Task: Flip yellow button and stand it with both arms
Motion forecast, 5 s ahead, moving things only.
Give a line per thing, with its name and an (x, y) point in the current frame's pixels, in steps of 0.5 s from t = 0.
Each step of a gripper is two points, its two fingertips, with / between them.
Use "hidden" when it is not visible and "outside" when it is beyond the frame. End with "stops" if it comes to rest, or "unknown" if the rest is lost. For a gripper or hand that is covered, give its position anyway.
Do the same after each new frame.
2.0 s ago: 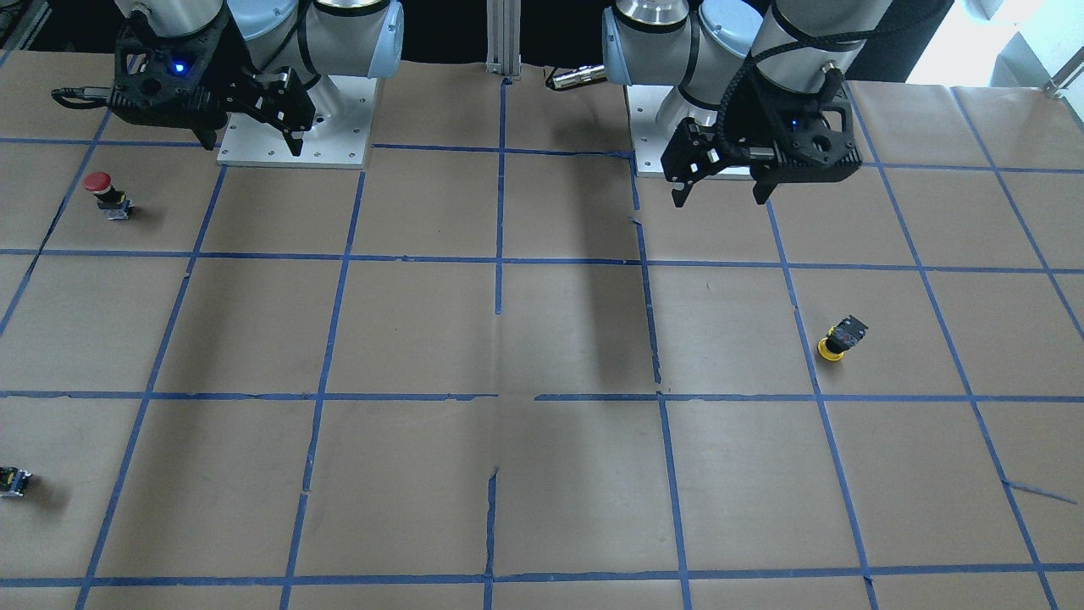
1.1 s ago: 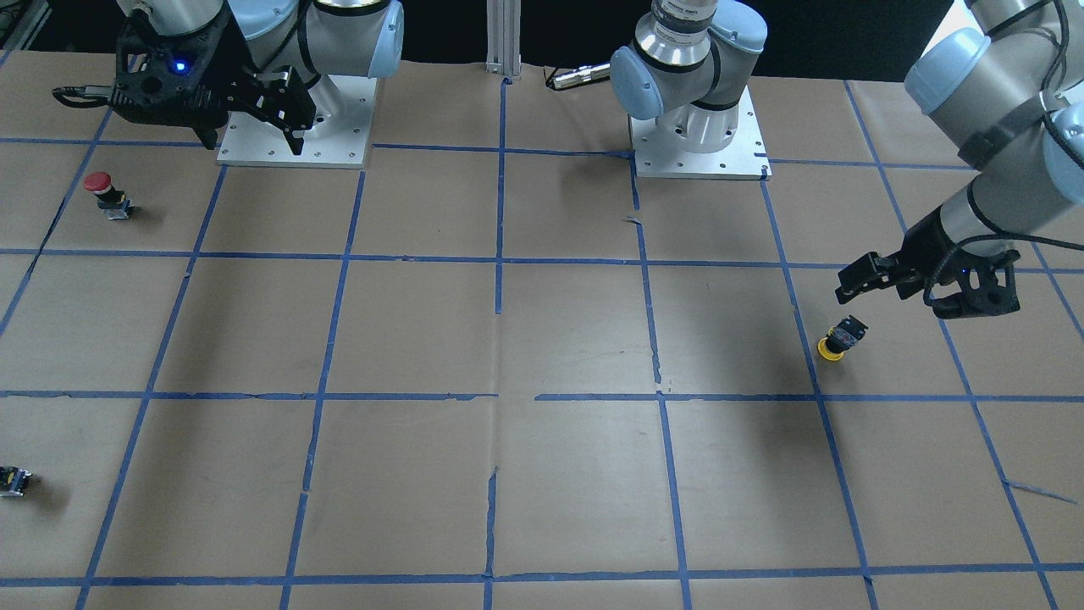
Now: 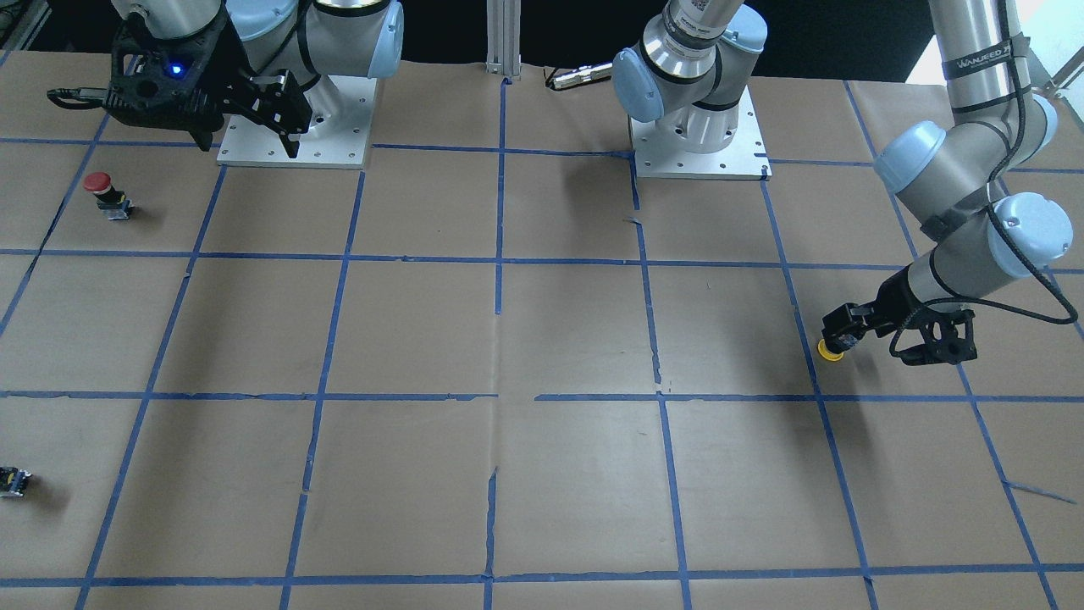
yellow push button: (842, 339) (818, 340) (794, 342) (697, 323) (577, 296) (510, 226) (442, 157) (405, 120) (401, 117) (401, 117) (387, 125)
robot's left gripper: (875, 331)/(825, 336) (864, 335)/(838, 337) (836, 337)/(812, 337) (715, 332)/(702, 325) (595, 298)/(593, 282) (512, 243)/(520, 217) (427, 165)/(438, 133) (410, 143)/(423, 110) stops
robot's right gripper: (292, 151)/(213, 145) (291, 152)/(212, 146) (285, 156)/(206, 149) (276, 160)/(200, 150) (309, 167)/(245, 158) (328, 164)/(298, 155) (330, 140)/(324, 134) (331, 130)/(328, 126) (361, 112)/(355, 114) (376, 114)/(368, 119) (377, 123)/(372, 125)

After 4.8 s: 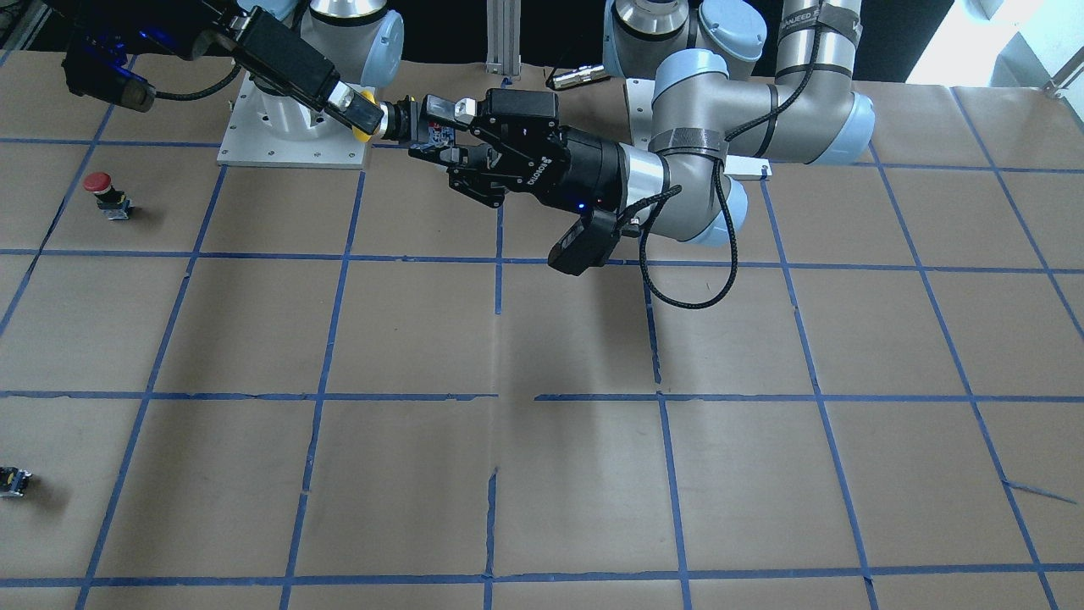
yellow push button: (401, 117) (363, 138) (325, 160) (281, 182) (207, 205) (139, 229) (95, 259) (69, 283) (61, 300) (64, 308) (68, 312)
robot's left gripper: (406, 139)/(419, 107) (408, 143)/(428, 96) (408, 142)/(416, 79) (432, 199)/(389, 144) (544, 233)/(480, 211) (695, 269)/(621, 267) (751, 247)/(672, 247) (749, 229)/(669, 229) stops
robot's right gripper: (377, 121)/(372, 124) (375, 123)/(370, 126) (330, 140)/(327, 143) (265, 177)/(255, 180) (233, 211)/(210, 218) (146, 213)/(120, 228) (97, 246)/(73, 266) (75, 266)/(53, 287) (64, 282)/(42, 303) (69, 288)/(48, 308) (70, 290)/(47, 313)

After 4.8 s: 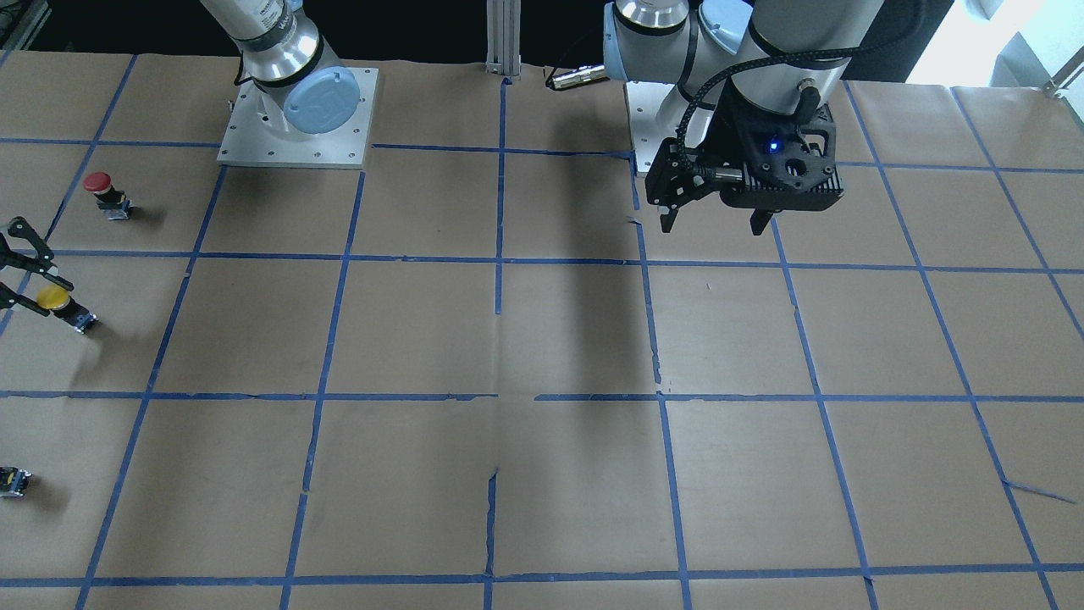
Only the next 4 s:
robot's right gripper: (72, 290)/(51, 311) (62, 275)/(17, 318) (43, 257)/outside (42, 216)/outside (97, 165)/(18, 182) (160, 157)/(83, 156) (222, 143)/(149, 131) (280, 147)/(202, 139) (297, 148)/(220, 142)

